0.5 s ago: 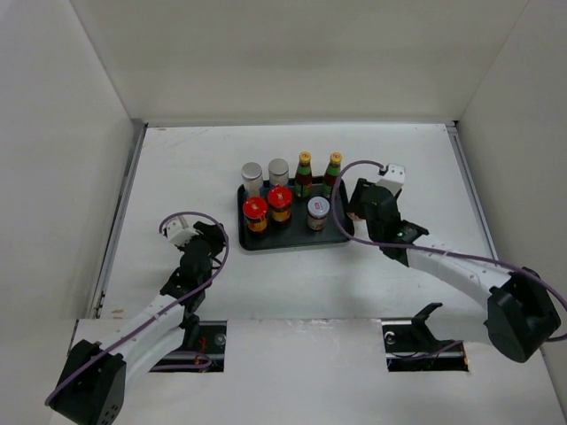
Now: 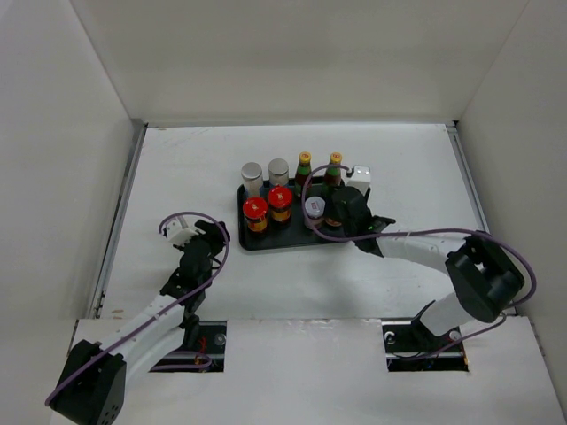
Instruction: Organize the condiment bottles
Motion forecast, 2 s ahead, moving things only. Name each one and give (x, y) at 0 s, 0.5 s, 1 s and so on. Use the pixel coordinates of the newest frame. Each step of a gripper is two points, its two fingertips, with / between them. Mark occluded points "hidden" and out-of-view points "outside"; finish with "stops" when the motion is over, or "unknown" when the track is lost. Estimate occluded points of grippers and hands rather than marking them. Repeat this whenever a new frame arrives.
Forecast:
white-lidded jar: (315, 212) (303, 212) stops
robot's left gripper: (208, 232)/(221, 222) (201, 235)/(225, 219) (196, 230)/(220, 211) (184, 234)/(208, 212) unknown
robot's right gripper: (328, 201)/(348, 202) (319, 187)/(347, 190) (363, 201)/(390, 210) (371, 202)/(394, 216) unknown

